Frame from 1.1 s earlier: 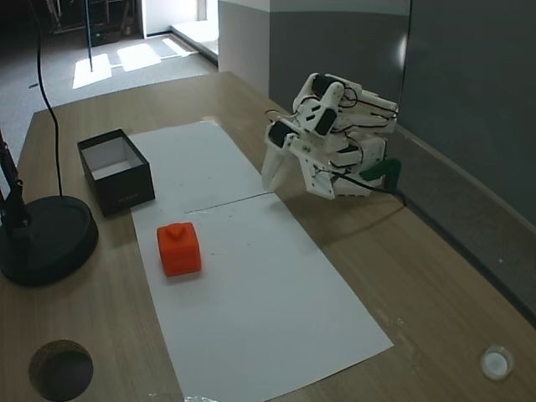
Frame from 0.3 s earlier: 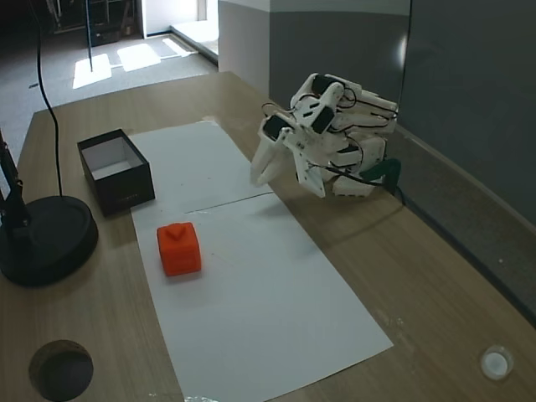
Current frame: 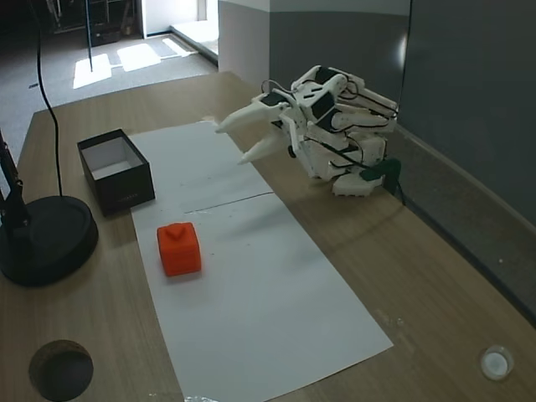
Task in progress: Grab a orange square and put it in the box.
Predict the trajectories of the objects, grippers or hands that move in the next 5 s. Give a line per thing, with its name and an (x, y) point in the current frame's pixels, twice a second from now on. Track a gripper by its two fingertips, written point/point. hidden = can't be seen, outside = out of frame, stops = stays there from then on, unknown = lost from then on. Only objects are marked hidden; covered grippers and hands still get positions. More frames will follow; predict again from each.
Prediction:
orange cube: (178, 249) (178, 249) (178, 249) (180, 241) (182, 233) (158, 176) (119, 93) (115, 125) (120, 155) (124, 175) (124, 176)
white robot gripper: (216, 131)/(239, 163) (215, 160)/(247, 176) (169, 202)/(218, 189) (168, 216)/(209, 202) (166, 230)/(201, 214) (141, 181)/(172, 171) (104, 87)/(133, 91) (98, 123)/(129, 123) (99, 135)/(133, 133) (128, 88)/(161, 84) (182, 40)/(205, 34)

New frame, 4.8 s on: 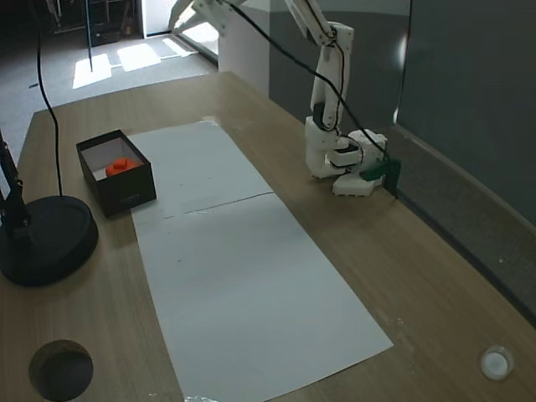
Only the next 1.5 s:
white robot gripper: (171, 28)/(198, 21) (198, 57)/(217, 53) (226, 85)/(237, 86) (254, 114)/(256, 118)

